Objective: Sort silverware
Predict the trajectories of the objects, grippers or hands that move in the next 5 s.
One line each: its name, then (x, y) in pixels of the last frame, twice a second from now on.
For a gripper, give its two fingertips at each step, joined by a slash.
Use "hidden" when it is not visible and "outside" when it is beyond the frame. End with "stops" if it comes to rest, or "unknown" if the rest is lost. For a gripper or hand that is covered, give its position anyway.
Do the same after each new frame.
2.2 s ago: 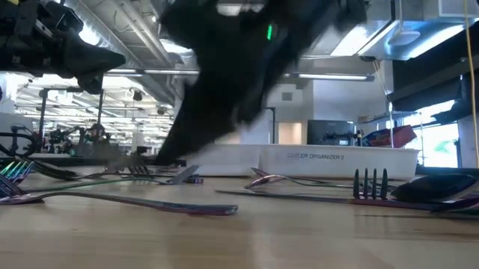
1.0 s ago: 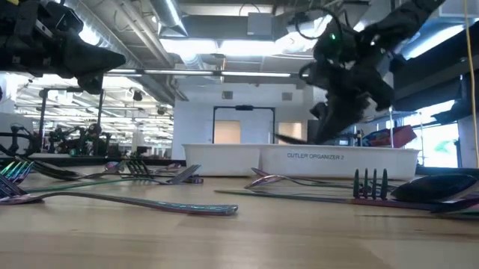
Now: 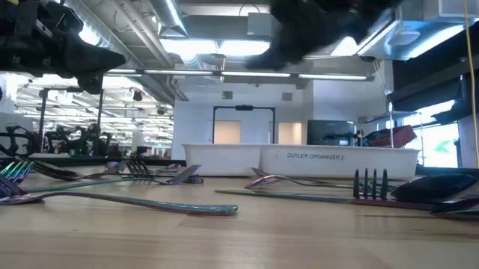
iridescent fork: (101, 173) (101, 173) (101, 173) (101, 173) (101, 173) (101, 172) (102, 172) (101, 171) (106, 162) (120, 140) (174, 121)
robot's right gripper: (246, 66)/(245, 68) (129, 89)/(129, 89) (102, 131)/(105, 130) (117, 151)/(120, 150) (103, 151)/(107, 151) (91, 175)/(96, 173) (89, 170)/(95, 169) (96, 152)/(101, 152) (99, 181)/(104, 180) (106, 167)/(106, 167) (144, 104)/(144, 104)

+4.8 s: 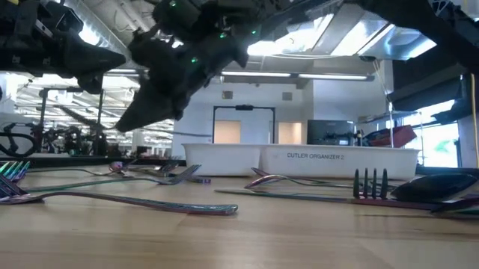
iridescent fork: (129, 126) (242, 113) (305, 127) hidden hidden hidden hidden hidden hidden hidden hidden
dark iridescent spoon: (433, 188) (433, 188) (433, 188) (433, 188) (433, 188) (433, 188) (433, 188) (433, 188) (430, 188) (420, 187) hidden
dark iridescent fork: (372, 186) (372, 186) (372, 186) (372, 186) (372, 186) (372, 186) (372, 186) (372, 186) (371, 186) (365, 186) (361, 186)
robot's right gripper: (120, 123)/(120, 123) (224, 102)/(224, 102) (310, 133)/(310, 133) (315, 139)/(313, 139) (297, 86)/(294, 90) (431, 92)/(406, 96) (415, 155)/(390, 150) (423, 191)/(398, 186) (409, 183)/(385, 180) (405, 197)/(393, 196) (372, 129)/(372, 129)

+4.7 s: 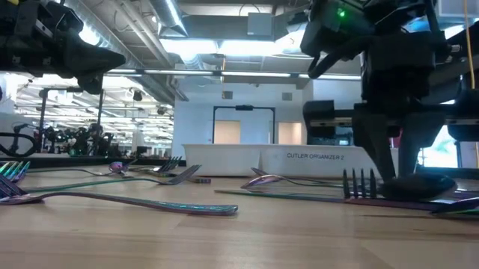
robot's right gripper: (399, 195)/(396, 195) (324, 74)/(323, 74) (298, 138)/(298, 138) (319, 168)/(318, 168) (330, 154)/(327, 155) (321, 94)/(319, 95) (306, 146)/(306, 146) (297, 163)/(297, 163) (283, 147)/(283, 147) (273, 148)/(273, 148) (268, 140)/(268, 140)

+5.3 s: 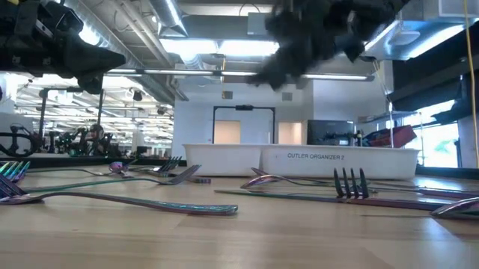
robot's left gripper: (125, 63)/(125, 63) (125, 63)/(125, 63) (125, 63)/(125, 63) (125, 63)/(125, 63) (125, 63)/(125, 63) (125, 63)/(125, 63) (126, 60)/(126, 60) (130, 64)/(130, 64) (149, 100)/(149, 100) (159, 136)/(157, 136) (165, 147)/(149, 151)
robot's right gripper: (246, 78)/(246, 78) outside outside (201, 8)/(201, 8) (202, 26)/(202, 26) (208, 45)/(208, 45) (209, 57)/(209, 57) (215, 66)/(215, 66) (234, 71)/(234, 71) (278, 47)/(278, 47) (323, 68)/(323, 68)

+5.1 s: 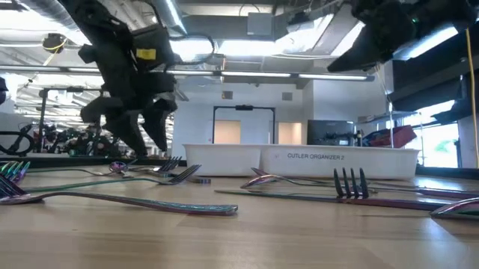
iridescent fork: (156, 168) (154, 169) (155, 168) (156, 167) (148, 130) (210, 73) (237, 59) (263, 45) (269, 45) (274, 44) (280, 51)
robot's left gripper: (164, 152)/(147, 157) (162, 168)/(146, 174) (151, 172)/(144, 174) (146, 169)/(146, 169) (134, 130)/(134, 130) (232, 60)/(232, 60) (256, 34)/(256, 34) (261, 40)/(261, 40) (263, 37)/(263, 37) (263, 37)/(263, 37) (265, 36)/(266, 31)
robot's right gripper: (328, 70)/(328, 70) (333, 77)/(333, 77) (333, 77)/(333, 77) (333, 78)/(333, 78) (333, 77)/(333, 77) (324, 63)/(324, 63) (298, 46)/(300, 47) (279, 43)/(287, 44) (267, 50)/(275, 50) (274, 50)/(275, 50) (283, 47)/(283, 47)

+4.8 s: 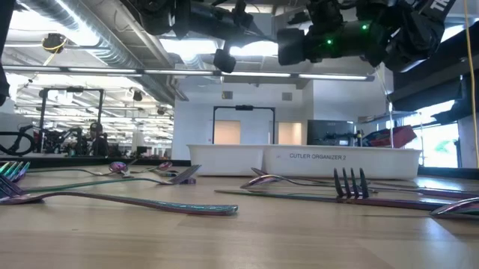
iridescent fork: (277, 44) (286, 62) (294, 80) (306, 100) (319, 122) (329, 139) hidden hidden hidden hidden hidden
robot's left gripper: (264, 36)/(264, 36) (266, 35)/(270, 22) (272, 55)/(280, 44) (253, 50)/(259, 42) (247, 61)/(253, 55) (246, 62)/(253, 56) (248, 58)/(255, 52) (248, 58)/(254, 53) (246, 60)/(253, 55) (246, 60)/(253, 55) (243, 66)/(249, 62)
robot's right gripper: (282, 49)/(282, 49) (287, 44)/(287, 44) (315, 77)/(315, 77) (353, 97)/(353, 97) (345, 122)/(345, 122) (342, 133)/(342, 133) (340, 131)/(344, 137) (342, 135)/(352, 148) (357, 150)/(369, 160) (356, 114)/(365, 117) (419, 67)/(385, 81)

